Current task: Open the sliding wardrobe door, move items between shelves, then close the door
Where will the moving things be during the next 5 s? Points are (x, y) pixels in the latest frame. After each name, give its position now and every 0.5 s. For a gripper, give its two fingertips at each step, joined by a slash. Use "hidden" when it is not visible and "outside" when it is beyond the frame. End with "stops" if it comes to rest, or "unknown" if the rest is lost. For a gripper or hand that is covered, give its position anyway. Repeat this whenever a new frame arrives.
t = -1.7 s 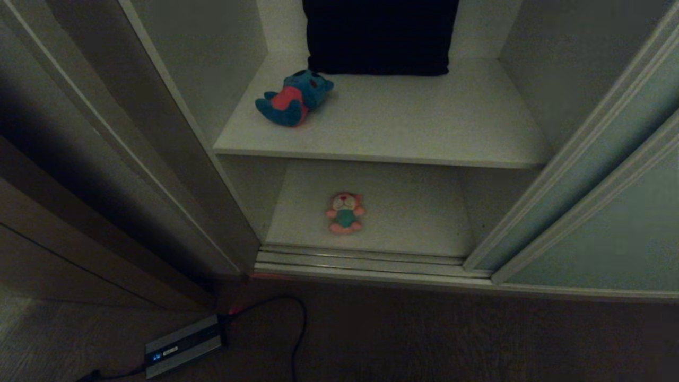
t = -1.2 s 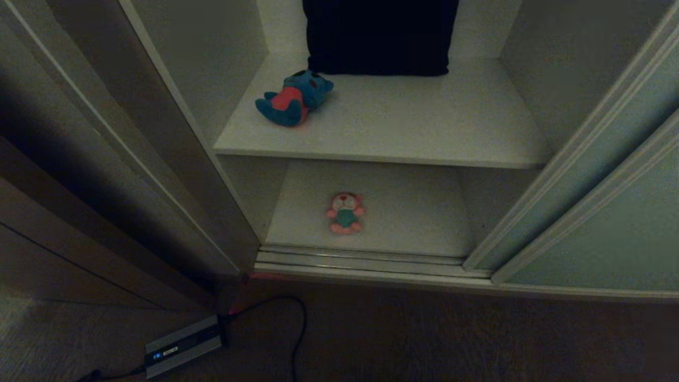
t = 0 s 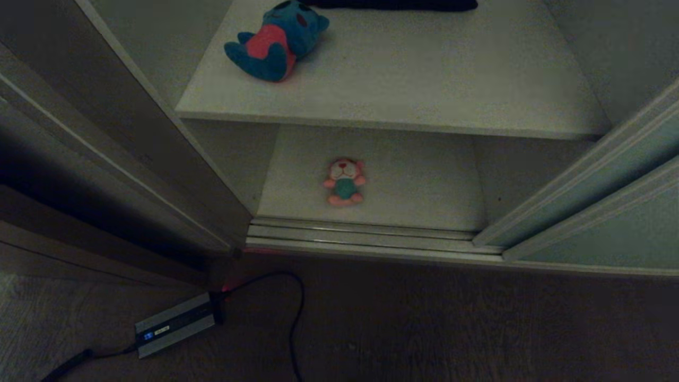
pink plush toy with teal shirt: (345, 181) (344, 162) (344, 141) (344, 117) (343, 90) (343, 69) (343, 64) (343, 64) (343, 64) (342, 63) (341, 57)
pale green sliding wardrobe door: (622, 227) (624, 223) (628, 219) (631, 212) (633, 206) (636, 200) stops
black robot gripper: outside outside outside outside outside outside outside (85, 328)/(78, 335) (253, 254)/(245, 259) (324, 172)/(318, 176) (334, 96)/(326, 96)

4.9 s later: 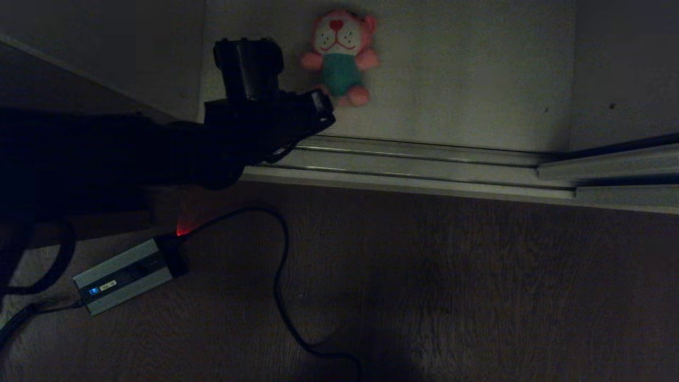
pink plush toy with teal shirt: (341, 59) (341, 44) (341, 34) (343, 33) (344, 31) (339, 78) (250, 176) (88, 300) (60, 343) (46, 354) (64, 342)
black robot gripper: (332, 100)/(325, 100) (345, 69)/(335, 75) (351, 50)/(341, 59) (348, 52)/(340, 59) (345, 53)/(340, 59) (325, 94)/(322, 100) (219, 206)/(217, 212) (21, 363)/(25, 374) outside outside outside

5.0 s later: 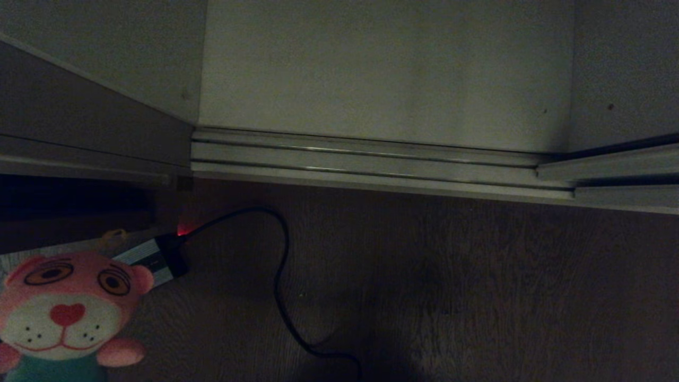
pink plush toy with teal shirt: (64, 342) (84, 349) (93, 352) (94, 352) (95, 353) (95, 353) (95, 353) (95, 353) (94, 353) (53, 306) (16, 205)
pale green sliding wardrobe door: (637, 198) (637, 198) (635, 202) (632, 209) (630, 215) (626, 221) (623, 225) (620, 228) stops

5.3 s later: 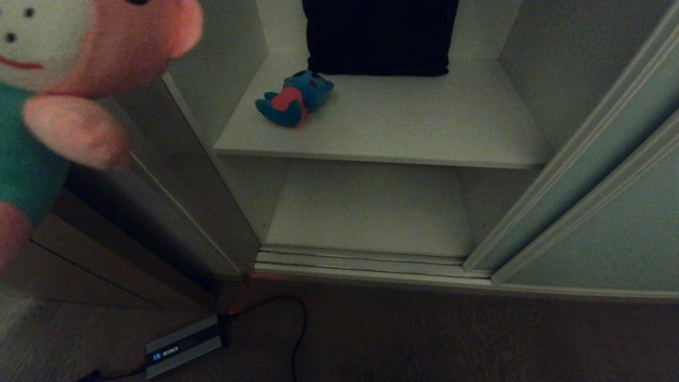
pink plush toy with teal shirt: (42, 95) (235, 56) (314, 79) (348, 104) (349, 108) (342, 91) (344, 108) stops
black robot gripper: outside (194, 78)/(195, 91) (288, 97)/(287, 104) (330, 119)/(327, 126) (334, 124)/(330, 129) (329, 109)/(326, 116) (338, 119)/(330, 129) (328, 50)/(322, 68) (238, 90)/(231, 100) (145, 166)/(136, 174) outside

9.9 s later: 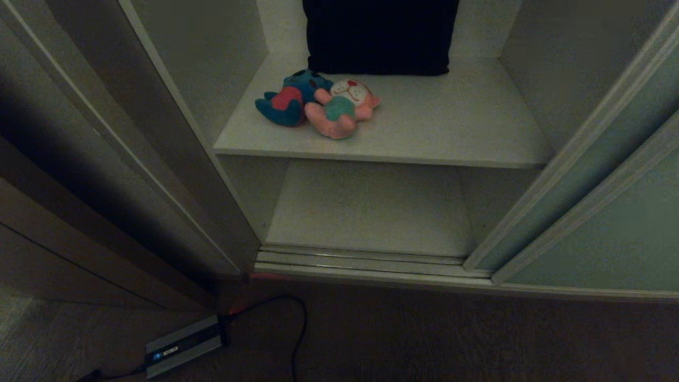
pale green sliding wardrobe door: (617, 229) (617, 229) (617, 229) (616, 228) (613, 224) (608, 219) (604, 214) stops

